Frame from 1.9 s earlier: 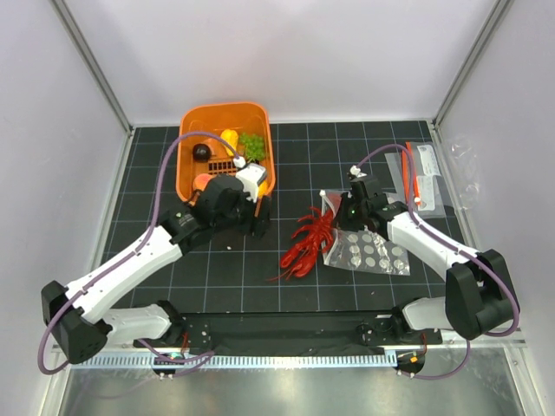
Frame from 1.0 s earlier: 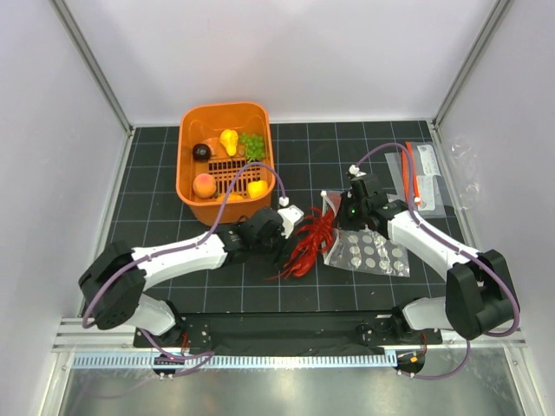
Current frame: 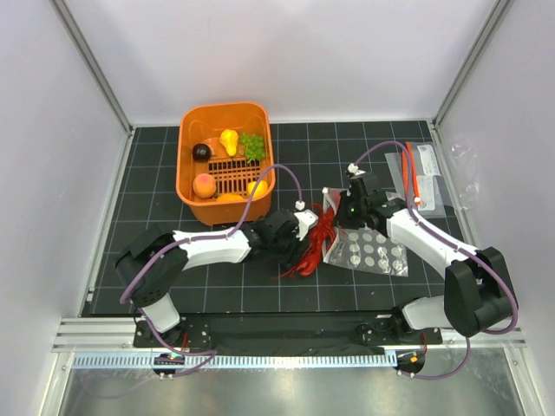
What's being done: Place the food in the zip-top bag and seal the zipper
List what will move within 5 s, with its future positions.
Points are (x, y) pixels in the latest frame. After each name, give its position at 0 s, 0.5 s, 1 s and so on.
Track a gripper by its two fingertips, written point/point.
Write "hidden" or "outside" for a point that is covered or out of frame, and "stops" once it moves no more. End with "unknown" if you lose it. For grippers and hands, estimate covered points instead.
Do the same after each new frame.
red toy lobster: (319, 237) (333, 236) (342, 226) (350, 220) (353, 219) (347, 221) (347, 216) (345, 211) stops
clear zip-top bag with white dots: (364, 233) (365, 224) (368, 226) (373, 222) (375, 218) (372, 218) (361, 221) (358, 215) (356, 214) (353, 214) (350, 213)
robot's left gripper: (290, 252)/(298, 260) (299, 246)/(305, 253) (310, 227)/(317, 234) (316, 220)/(323, 226) (317, 217)/(325, 223) (313, 222)/(321, 229) (318, 216)/(326, 222) (318, 213)/(326, 218) (313, 208)/(329, 215) (292, 195)/(314, 205) (216, 164)/(248, 160)
robot's right gripper: (334, 223)/(334, 223) (335, 222)/(335, 222) (334, 223)/(334, 223) (341, 221)/(341, 221) (351, 216)/(351, 216) (340, 214)/(340, 214) (331, 218)/(331, 218) (327, 214)/(327, 214) (329, 214)/(329, 214) (333, 217)/(333, 217) (334, 216)/(334, 216)

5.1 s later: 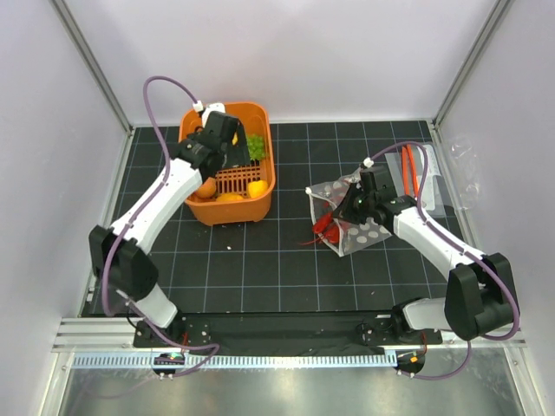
clear zip-top bag with white dots: (350, 213) (350, 214) (350, 213) (352, 210) (361, 207) stops
orange plastic basket: (226, 163) (226, 163) (226, 163) (227, 164) (254, 178) (263, 185) (265, 185) (265, 185) (225, 185) (198, 181) (184, 179)
toy peach: (205, 185) (205, 185) (205, 184) (221, 176) (291, 191) (283, 183) (315, 170) (330, 172) (287, 169) (292, 176) (306, 190)
green toy grapes: (252, 146) (252, 146) (252, 146) (252, 146) hidden (281, 161) hidden hidden (244, 169) (230, 164) (220, 161)
yellow toy pear: (229, 141) (229, 141) (230, 143) (231, 143) (243, 154) hidden hidden (251, 163) (226, 161) (209, 160) (199, 159)
dark purple toy plum: hidden hidden hidden hidden (220, 167) hidden hidden (225, 177) (197, 171) (180, 166) (171, 163)
yellow toy bell pepper: (258, 189) (258, 189) (258, 189) (259, 189) (287, 198) (298, 204) (300, 205) (300, 205) (259, 210) (231, 209) (217, 207)
yellow-orange toy fruit: (230, 200) (230, 200) (230, 200) (231, 201) (262, 208) (283, 218) (286, 219) (286, 219) (241, 221) (213, 219) (199, 217)
robot's left gripper: (210, 163)/(241, 157) (200, 185)/(226, 175) (198, 184)/(215, 178) (214, 174)/(232, 169) (280, 184)/(297, 187) (274, 185)/(293, 189) (296, 169)/(314, 174) (323, 167)/(340, 169) (276, 168)/(294, 167) (249, 168)/(268, 170) (295, 187)/(312, 191)
robot's right gripper: (334, 215)/(334, 215) (332, 219)/(332, 219) (333, 219)/(333, 219) (331, 213)/(331, 213) (329, 201)/(329, 201) (334, 200)/(334, 200) (336, 201)/(336, 201) (341, 207)/(341, 207) (341, 207)/(341, 207) (341, 206)/(341, 206) (341, 202)/(341, 202)

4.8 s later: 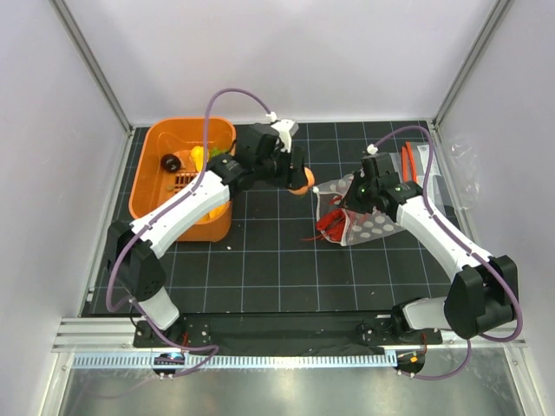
red toy lobster: (353, 214) (354, 210) (355, 208) (355, 209) (356, 209) (357, 205) (360, 201) stops
clear zip-top bag with white dots: (362, 209) (363, 207) (366, 206) (366, 206) (367, 207) (366, 204) (366, 201) (366, 198) (367, 199) stops
toy peach: (301, 181) (314, 205) (326, 217) (336, 222) (346, 226) (350, 220) (352, 217) (352, 210) (347, 200) (341, 192) (340, 190)
robot's left gripper: (287, 176)/(306, 181) (302, 204)/(318, 206) (316, 213)/(331, 213) (329, 211)/(345, 209) (337, 228)/(352, 224) (336, 226)/(351, 223) (343, 217)/(357, 214) (345, 210)/(360, 207) (332, 198)/(346, 193) (333, 194)/(347, 189) (330, 192)/(343, 185)
robot's right gripper: (342, 206)/(342, 206) (341, 196)/(341, 196) (341, 196)/(341, 196) (341, 197)/(341, 197) (343, 198)/(357, 206) (368, 203)/(385, 215) (391, 208)/(406, 220) (380, 208)/(395, 221) (358, 208)/(373, 213) (336, 201)/(354, 202) (345, 200)/(346, 200)

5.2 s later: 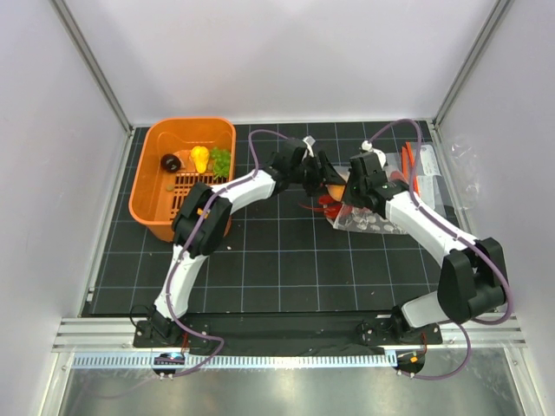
toy peach: (340, 189) (343, 198) (349, 204) (348, 202) (347, 201) (344, 200) stops
green toy grapes: (220, 161) (220, 161) (220, 161) (220, 161) (220, 161) (220, 161) (220, 161) (220, 161) (220, 162) (224, 161) (222, 150)
robot's left gripper: (332, 192)/(345, 183) (336, 201)/(350, 191) (338, 208)/(358, 196) (333, 205)/(350, 199) (314, 206)/(327, 205) (297, 195)/(317, 197) (203, 145)/(229, 138) (183, 166)/(209, 155) (202, 165)/(222, 155) (221, 177)/(232, 171) (220, 157)/(221, 156)
robot's right gripper: (346, 199)/(346, 199) (348, 196)/(348, 196) (352, 206)/(352, 206) (353, 211)/(353, 211) (353, 210)/(353, 210) (350, 204)/(350, 204) (346, 209)/(347, 209) (343, 204)/(343, 204) stops

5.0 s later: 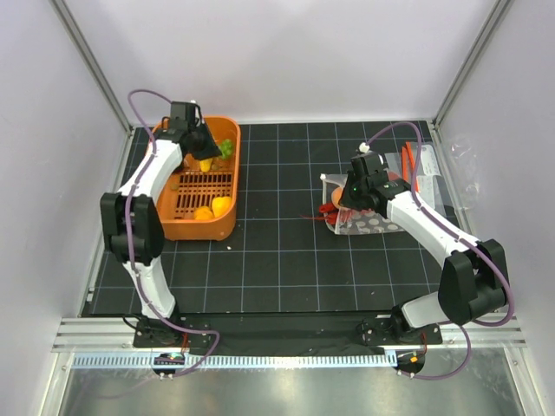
clear zip-top bag with white dots: (365, 205) (366, 204) (366, 203) (367, 203) (367, 202) (369, 201) (370, 198) (371, 196) (370, 193) (369, 196) (370, 201)
toy peach: (343, 198) (343, 197) (343, 197) (342, 197) (341, 198) (345, 195) (346, 194) (346, 194) (349, 194) (349, 191) (359, 186)
green toy grapes: (222, 149) (219, 128) (235, 128) (279, 133) (315, 155) (327, 187) (336, 198) (344, 203) (352, 208) (350, 206) (356, 215)
robot's left gripper: (219, 154)/(220, 153) (213, 135)/(214, 134) (226, 131)/(227, 130) (269, 134)/(271, 134) (307, 159)/(308, 158) (314, 191)/(315, 191) (324, 199)/(325, 199) (339, 212)/(340, 212) (351, 216)/(351, 215) (343, 209)/(344, 209) (363, 215)/(364, 215)
robot's right gripper: (342, 203)/(342, 203) (341, 201)/(341, 201) (341, 199)/(341, 199) (342, 196)/(342, 196) (345, 194)/(345, 194) (348, 194)/(348, 194) (349, 193)/(349, 193) (352, 193)/(352, 193) (352, 195)/(352, 195) (358, 204)/(358, 204) (355, 204)/(355, 204)

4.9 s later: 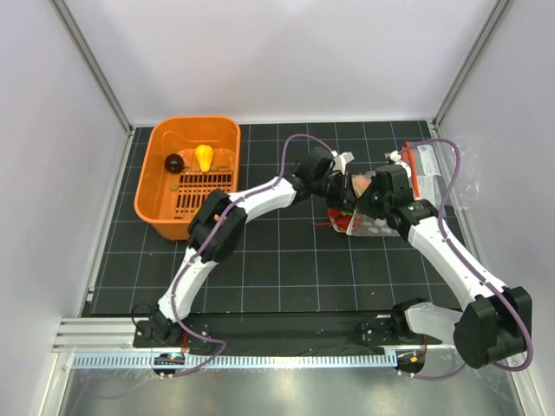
red toy lobster: (365, 199) (366, 199) (366, 199) (366, 200) (368, 200) (369, 199) (369, 199) (369, 199) (369, 199) (349, 183) (333, 164)
clear zip-top bag with white dots: (370, 201) (371, 201) (371, 201) (369, 204) (374, 206) (375, 205) (375, 204) (375, 204) (373, 203) (354, 178) (336, 155)
toy peach: (359, 186) (358, 186) (357, 187) (357, 187) (361, 186) (361, 186) (362, 186) (362, 186) (362, 186) (342, 162) (330, 137)
green toy grapes: (356, 214) (361, 219) (361, 218) (361, 220) (358, 218) (358, 217) (357, 221) hidden (358, 223) (343, 186) (344, 163)
robot's left gripper: (363, 213)/(364, 213) (347, 225)/(362, 224) (327, 216)/(343, 217) (310, 191)/(326, 191) (330, 187)/(341, 187) (341, 193)/(342, 193) (339, 193)/(339, 193) (339, 194)/(339, 194) (338, 194)/(338, 194) (327, 164)/(327, 164) (318, 119)/(318, 119)
robot's right gripper: (355, 204)/(355, 204) (355, 204)/(355, 204) (357, 204)/(357, 204) (357, 209)/(357, 209) (357, 205)/(357, 205) (356, 205)/(358, 206) (342, 224)/(360, 226) (344, 236)/(362, 238) (354, 232)/(357, 233) (353, 199)/(353, 199) (359, 172)/(359, 172)

